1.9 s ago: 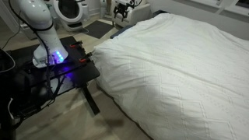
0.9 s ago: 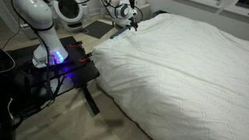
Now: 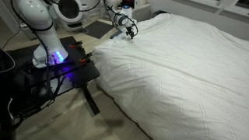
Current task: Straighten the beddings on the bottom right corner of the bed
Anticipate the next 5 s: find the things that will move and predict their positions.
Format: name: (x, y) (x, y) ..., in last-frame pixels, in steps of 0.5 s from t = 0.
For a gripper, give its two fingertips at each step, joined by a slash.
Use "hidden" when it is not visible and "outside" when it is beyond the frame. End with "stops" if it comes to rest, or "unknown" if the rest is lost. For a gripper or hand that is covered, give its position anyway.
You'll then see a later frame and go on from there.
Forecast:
gripper: (132, 38)/(128, 35) (129, 42)/(125, 38) (129, 42)/(126, 39) (127, 41)/(126, 41) (125, 40)/(125, 40) (125, 36)/(125, 36) (125, 33)/(125, 33) (125, 32)/(125, 32) (125, 31)/(125, 31) (124, 30)/(123, 30) (122, 30)/(122, 30)

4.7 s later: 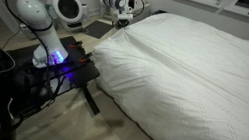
gripper: (123, 30)/(123, 30) (122, 31)/(121, 31) (123, 31)/(123, 31) (121, 32)/(121, 32) (122, 31)/(121, 32) (122, 32)/(121, 32) (123, 30)/(122, 30) (123, 30)/(123, 30) (114, 21)/(110, 22) (117, 13)/(111, 17) (126, 22)/(121, 26)

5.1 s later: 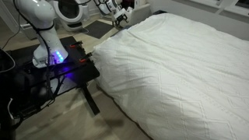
gripper: (127, 23)/(121, 27) (127, 30)/(121, 34) (130, 31)/(125, 36) (130, 33)/(126, 36) (129, 35)/(128, 35) (125, 31)/(124, 32) (122, 27)/(121, 27) (122, 25)/(121, 26) (120, 22)/(120, 23) (103, 11)/(100, 14) (109, 11)/(105, 14)

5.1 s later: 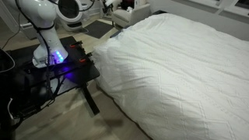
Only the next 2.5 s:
gripper: (112, 11)/(108, 15) (122, 10)/(117, 14) (133, 5)/(127, 10) (141, 3)/(133, 7) (145, 6)/(137, 8) (145, 6)/(136, 8)

